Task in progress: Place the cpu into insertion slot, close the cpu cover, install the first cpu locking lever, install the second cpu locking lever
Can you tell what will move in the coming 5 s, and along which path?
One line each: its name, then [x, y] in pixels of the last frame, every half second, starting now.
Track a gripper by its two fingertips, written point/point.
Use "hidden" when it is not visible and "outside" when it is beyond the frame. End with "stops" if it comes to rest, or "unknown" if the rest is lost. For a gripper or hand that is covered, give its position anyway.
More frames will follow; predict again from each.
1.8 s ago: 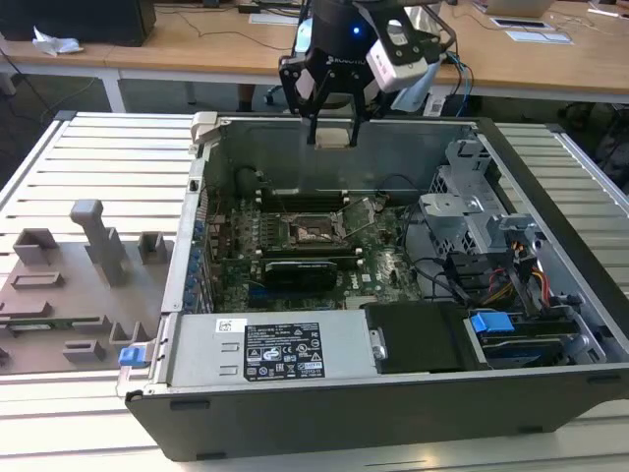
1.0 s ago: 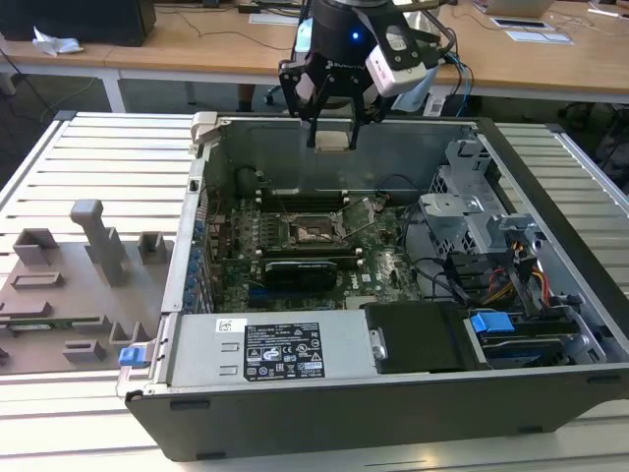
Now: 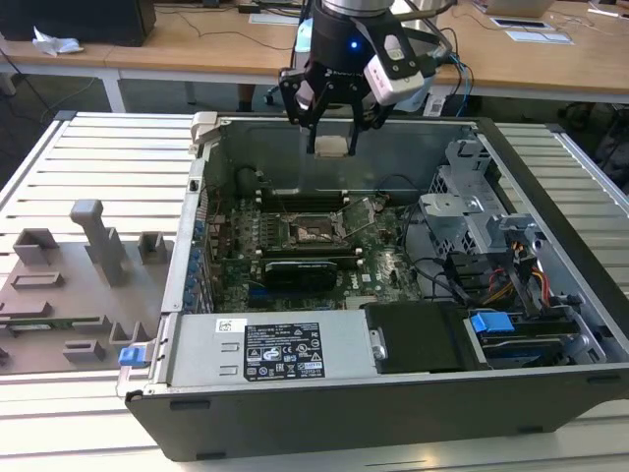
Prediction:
silver square CPU: [331, 147] [331, 148] [330, 151] [330, 153] [330, 155] [329, 157] [329, 159] [329, 161] [329, 162] stops
gripper: [347, 152]/[313, 151] [347, 154]/[313, 153] [346, 156]/[313, 154] [346, 158]/[313, 157] [346, 160]/[313, 158] [345, 162]/[313, 161] [345, 164]/[312, 162] [345, 165]/[312, 164] [345, 167]/[312, 166] stops

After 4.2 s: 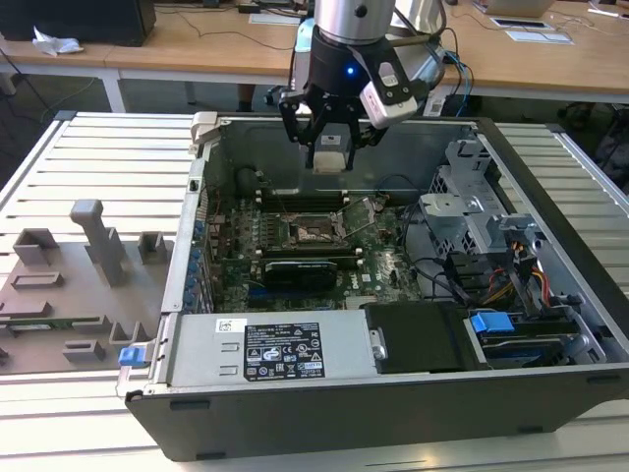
silver square CPU: [329, 162] [329, 164] [329, 166] [329, 169] [328, 171] [328, 173] [327, 175] [327, 178] [327, 181] [326, 184] [326, 187]
gripper: [345, 167]/[312, 166] [344, 169]/[312, 168] [344, 171]/[312, 170] [344, 173]/[312, 172] [343, 175]/[312, 174] [343, 178]/[311, 177] [343, 180]/[311, 179] [342, 182]/[311, 181] [342, 185]/[311, 184] [342, 189]/[311, 188] [341, 190]/[310, 189]

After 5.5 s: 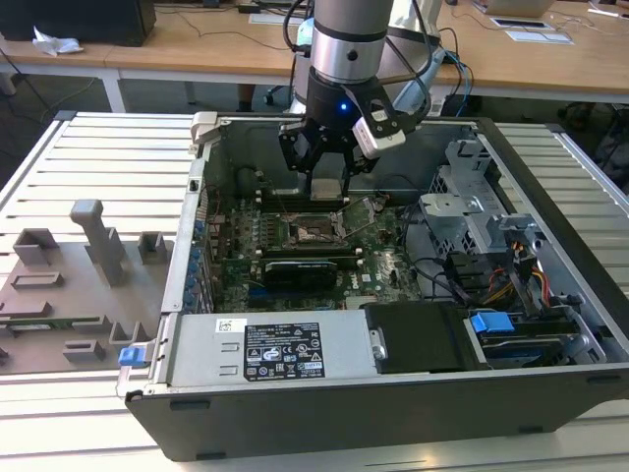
gripper: [341, 193]/[310, 192] [340, 194]/[310, 194] [340, 197]/[310, 196] [340, 199]/[310, 198] [339, 203]/[309, 202] [339, 206]/[309, 205] stops

